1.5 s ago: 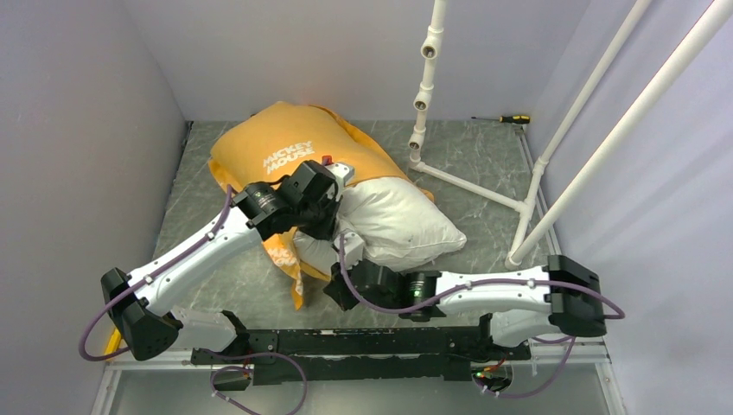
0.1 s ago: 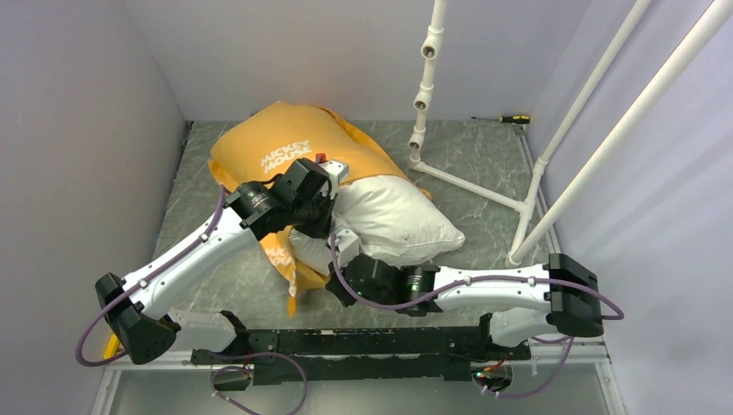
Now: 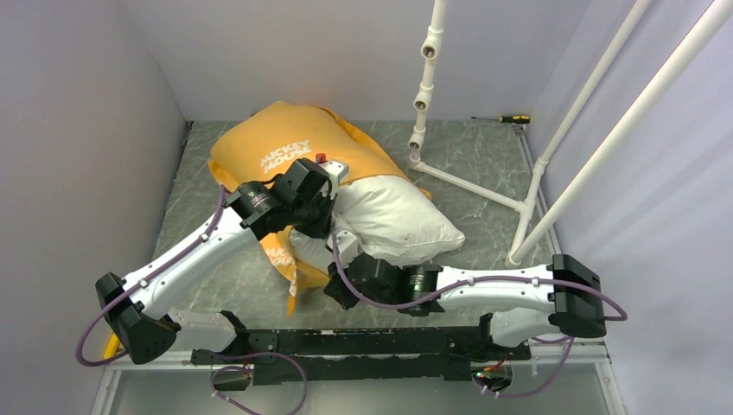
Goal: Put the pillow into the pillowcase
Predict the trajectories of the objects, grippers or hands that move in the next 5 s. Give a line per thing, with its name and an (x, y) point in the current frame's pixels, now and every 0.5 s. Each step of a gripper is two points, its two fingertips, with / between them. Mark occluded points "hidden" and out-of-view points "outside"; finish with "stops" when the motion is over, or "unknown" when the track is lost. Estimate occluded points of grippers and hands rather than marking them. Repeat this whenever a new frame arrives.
white pillow: (336, 191) (334, 191) (332, 191) (331, 191) (329, 191) (329, 190) (329, 191) (327, 191) (329, 188) (334, 178) (341, 164)
orange Mickey Mouse pillowcase: (305, 182) (304, 182) (304, 182) (303, 181) (303, 180) (302, 180) (302, 180) (302, 182) (304, 189) (307, 193) (312, 195)
robot's left gripper: (326, 228)/(327, 229) (322, 233)/(323, 234) (320, 234)/(321, 235) (308, 236)/(309, 236) (312, 235)/(313, 236) (312, 235)/(313, 236) (310, 236)/(311, 236) (308, 235)/(309, 236) (313, 233)/(314, 233) (310, 199)/(311, 199) (306, 178)/(308, 178)
robot's right gripper: (325, 288)/(326, 288) (325, 285)/(332, 277) (319, 294)/(337, 279) (310, 297)/(317, 290) (313, 295)/(315, 294) (313, 293)/(330, 278) (304, 294)/(309, 289) (312, 296)/(312, 295) (333, 282)/(333, 281) (344, 240)/(345, 240) (367, 228)/(367, 228)

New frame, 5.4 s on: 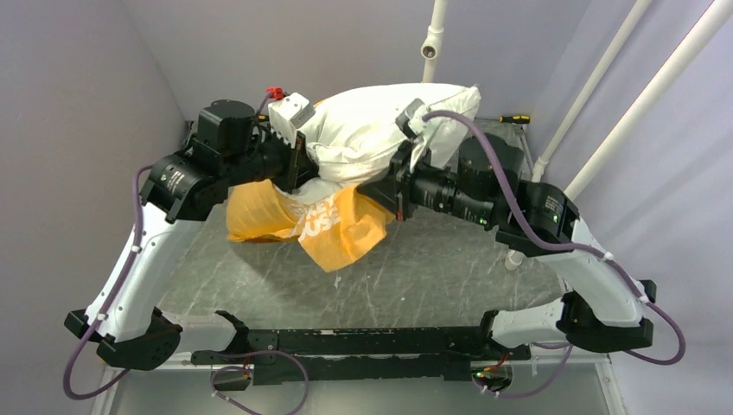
white pillow: (350, 157) (355, 149) (354, 146) (357, 154) (355, 152) (356, 155) (355, 157) (351, 152) (341, 148) (336, 144) (335, 141)
robot's left gripper: (321, 172)/(322, 172) (296, 136)/(326, 162) (301, 143)/(323, 176) (283, 131)/(296, 187) (364, 152)/(368, 190) (347, 167)/(346, 200) (353, 188)/(353, 189) (334, 147)/(335, 147) (302, 145)/(302, 145) (289, 141)/(289, 141) (280, 136)/(280, 136)
robot's right gripper: (360, 184)/(360, 184) (341, 148)/(342, 147) (344, 157)/(345, 156) (343, 167)/(344, 166) (344, 167)/(345, 166) (352, 174)/(353, 173) (350, 174)/(350, 174) (416, 149)/(441, 132) (402, 135)/(424, 139) (378, 136)/(399, 142) (395, 145)/(413, 151)

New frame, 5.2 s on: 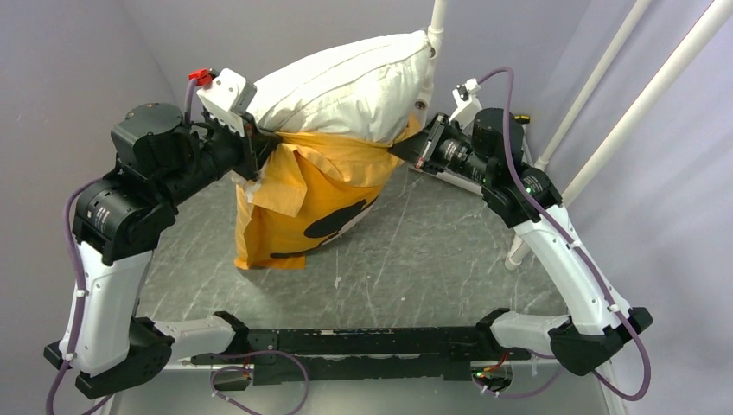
white pillow: (334, 140) (334, 135) (350, 145) (374, 167) (368, 192) (362, 218) stops
orange Mickey Mouse pillowcase: (320, 194) (324, 192) (358, 188) (411, 181) (397, 199) (381, 217) (371, 215) stops
robot's left gripper: (280, 137)/(280, 137) (273, 135)/(273, 135) (279, 137)/(279, 137) (316, 186)/(316, 186) (249, 237)/(285, 241) (254, 195)/(282, 195) (219, 213)/(222, 211) (208, 193)/(235, 178) (265, 169)/(271, 169) (208, 177)/(215, 172) (212, 196)/(238, 179)
robot's right gripper: (393, 147)/(393, 147) (404, 147)/(405, 147) (397, 92)/(398, 92) (329, 64)/(329, 64) (317, 147)/(340, 151) (350, 166)/(377, 167) (355, 193)/(382, 194) (359, 195)/(386, 197) stops

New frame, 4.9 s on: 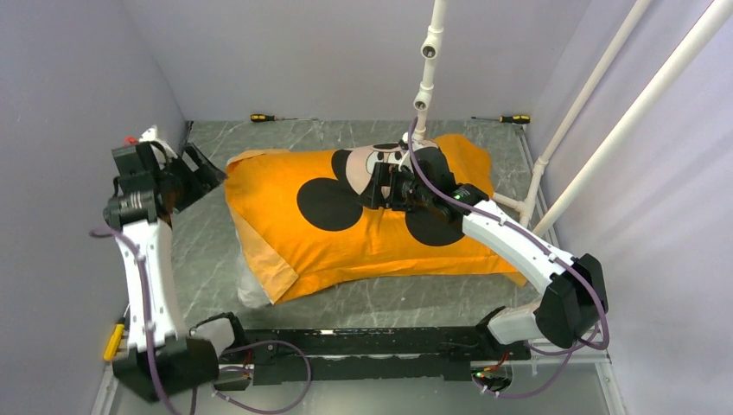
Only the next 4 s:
robot's left gripper: (201, 194)/(226, 176) (281, 232)/(291, 229) (270, 260)/(270, 260) (236, 270)/(236, 270) (233, 250)/(233, 250) (266, 172)/(267, 172) (211, 211)/(211, 211) (188, 181)/(217, 164) (216, 204)/(246, 198)
robot's right gripper: (360, 200)/(387, 201) (359, 201)/(386, 202) (359, 201)/(387, 203) (360, 200)/(388, 202) (362, 201)/(391, 203) (366, 202)/(395, 203) (370, 206)/(398, 207) (401, 196)/(433, 199) (465, 197)/(501, 206)

